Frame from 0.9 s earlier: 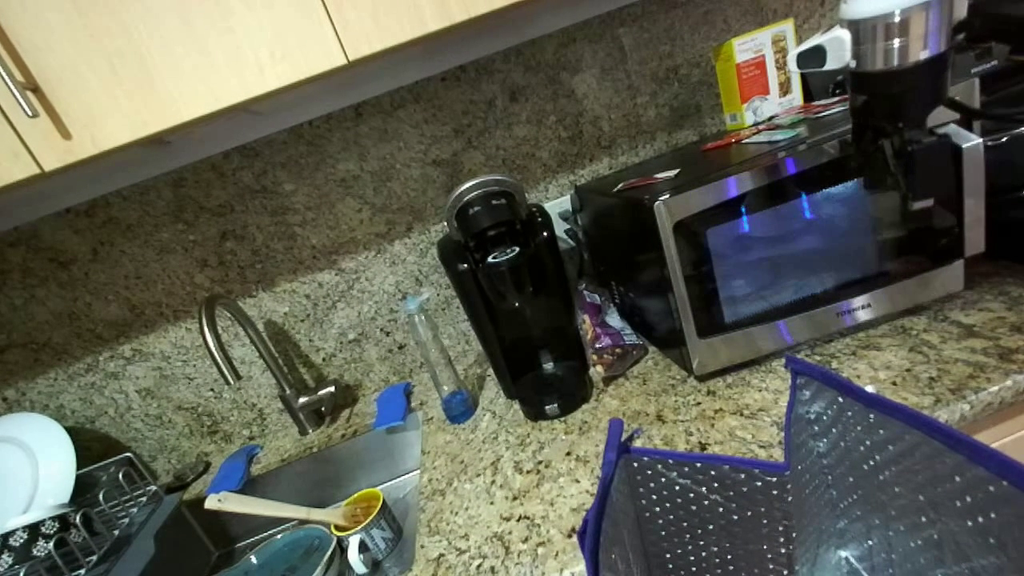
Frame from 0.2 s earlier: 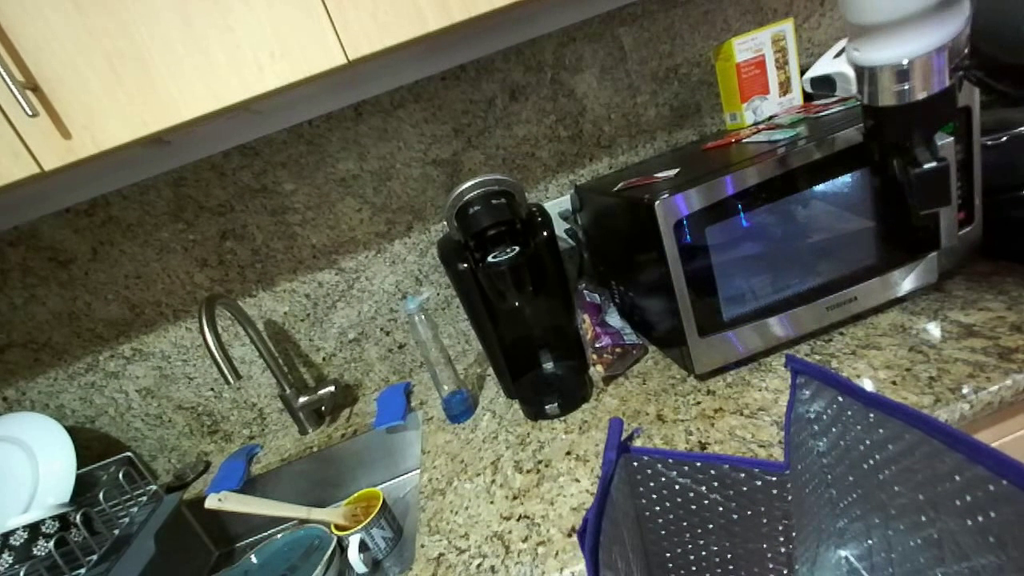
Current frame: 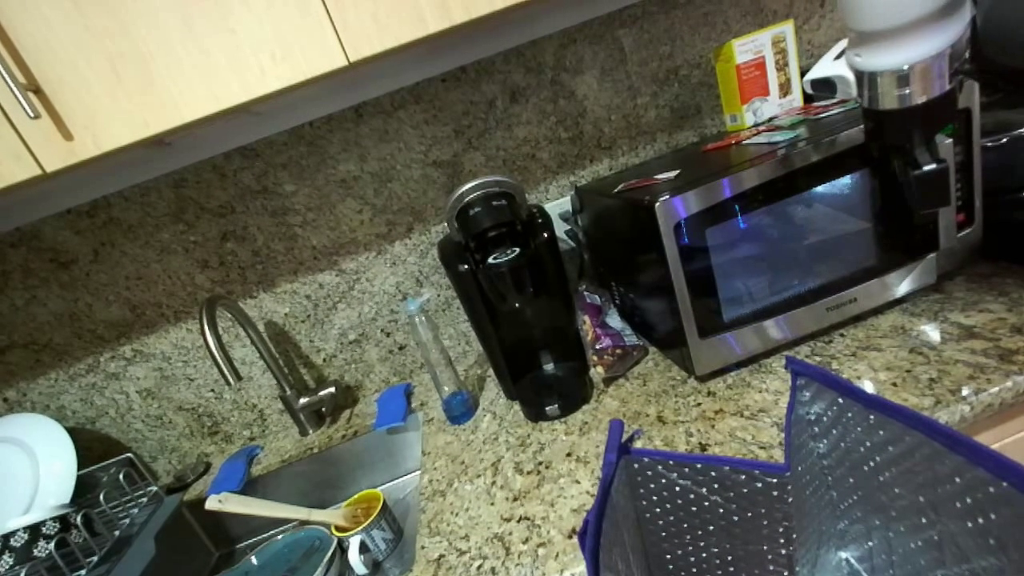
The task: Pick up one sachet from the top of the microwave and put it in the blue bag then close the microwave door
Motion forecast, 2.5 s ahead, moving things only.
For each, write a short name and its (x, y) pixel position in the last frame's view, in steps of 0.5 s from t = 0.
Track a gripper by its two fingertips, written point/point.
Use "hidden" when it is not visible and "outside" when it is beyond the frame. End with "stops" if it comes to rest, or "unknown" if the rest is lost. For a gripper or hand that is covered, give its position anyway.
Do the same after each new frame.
gripper: (902, 168)/(922, 216) (887, 152)/(904, 201) (908, 167)/(932, 212) outside outside outside

